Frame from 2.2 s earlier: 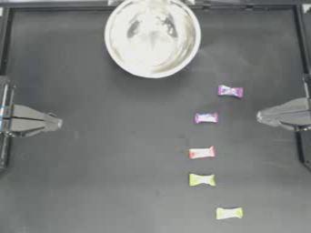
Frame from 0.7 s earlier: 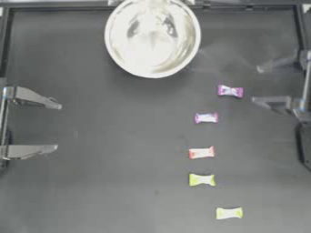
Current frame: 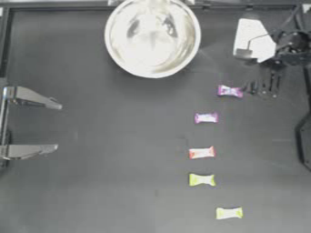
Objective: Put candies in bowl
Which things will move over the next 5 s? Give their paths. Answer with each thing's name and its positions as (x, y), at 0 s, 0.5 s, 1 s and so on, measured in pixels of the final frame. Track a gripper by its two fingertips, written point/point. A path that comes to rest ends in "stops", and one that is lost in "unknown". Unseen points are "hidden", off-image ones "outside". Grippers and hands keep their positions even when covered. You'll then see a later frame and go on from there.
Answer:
purple wrapped candy: (230, 91) (230, 91) (230, 91) (230, 91) (224, 80) (215, 62) (192, 41) (166, 24) (156, 32) (147, 40) (141, 45)
right gripper: (244, 59)/(242, 89) (234, 64)/(230, 92) (230, 74)/(226, 98) (229, 83)/(226, 96) (222, 75)/(220, 84) (213, 57)/(211, 64) (190, 37)/(188, 43) (166, 19)/(163, 26) (171, 20)/(167, 35) (177, 22)/(171, 43) (186, 38)/(182, 64)

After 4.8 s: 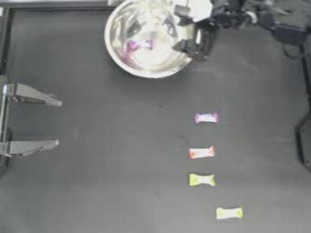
purple wrapped candy: (207, 118) (207, 118) (207, 118) (207, 118) (207, 118) (207, 118) (206, 116) (198, 94) (183, 52) (164, 34) (154, 49)
right gripper: (180, 22)/(173, 48) (195, 63)/(194, 88) (208, 84)/(209, 108) (206, 94)/(206, 117) (204, 105)/(203, 125) (204, 109)/(203, 124) (204, 112)/(204, 121) (196, 90)/(195, 98) (179, 47)/(178, 54) (161, 30)/(159, 37) (156, 24)/(150, 42)

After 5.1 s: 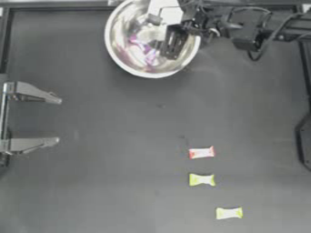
red wrapped candy: (202, 153) (202, 153) (202, 153) (202, 153) (202, 153) (202, 153) (202, 153) (201, 153) (200, 151) (195, 135) (178, 80)
right gripper: (155, 23)/(148, 44) (170, 40)/(164, 66) (186, 72)/(184, 99) (202, 110)/(203, 136) (207, 133)/(209, 156) (203, 141)/(205, 163) (200, 142)/(202, 165) (199, 146)/(201, 161) (198, 147)/(199, 155) (193, 131)/(194, 139) (176, 76)/(175, 83)

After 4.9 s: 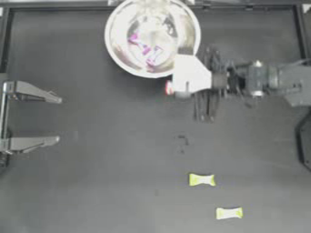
red wrapped candy: (180, 88) (169, 39) (155, 26) (151, 29) (145, 35) stops
right gripper: (177, 85)/(177, 91) (166, 34)/(164, 41) (154, 22)/(152, 29) (156, 25)/(153, 39) (161, 33)/(156, 59) (187, 71)/(186, 98) (207, 121)/(208, 148) (207, 152)/(211, 178) (204, 169)/(208, 193) (201, 171)/(204, 195) (199, 173)/(202, 190)

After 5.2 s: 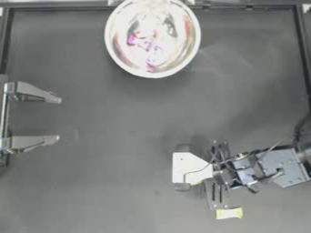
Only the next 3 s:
green wrapped candy: (202, 180) hidden (191, 132) (177, 84) (163, 36) (157, 23) (162, 32)
right gripper: (199, 173)/(201, 187) (198, 173)/(200, 181) (190, 128)/(190, 136) (176, 80)/(175, 87) (161, 32)/(159, 39) (156, 20)/(153, 26) (160, 23)/(153, 38)

